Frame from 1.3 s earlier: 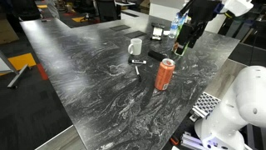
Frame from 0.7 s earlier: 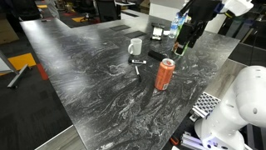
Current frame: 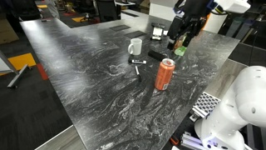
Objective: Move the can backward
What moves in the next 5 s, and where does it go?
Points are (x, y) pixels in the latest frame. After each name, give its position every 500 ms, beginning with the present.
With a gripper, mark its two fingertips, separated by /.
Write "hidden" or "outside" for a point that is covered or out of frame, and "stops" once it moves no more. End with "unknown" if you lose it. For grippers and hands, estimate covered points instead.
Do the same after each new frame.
orange soda can: (165, 75) (165, 75) (165, 75) (165, 75) (165, 75) (164, 74) (156, 70) (147, 66) (129, 62) (120, 60) (118, 59)
black robot gripper: (170, 49)/(184, 47) (160, 53)/(177, 52) (160, 60)/(178, 57) (159, 65)/(177, 62) (159, 70)/(175, 67) (159, 71)/(173, 68) (150, 67)/(164, 64) (141, 63)/(155, 60) (123, 60)/(136, 57) (114, 57)/(127, 54) (111, 55)/(124, 52)

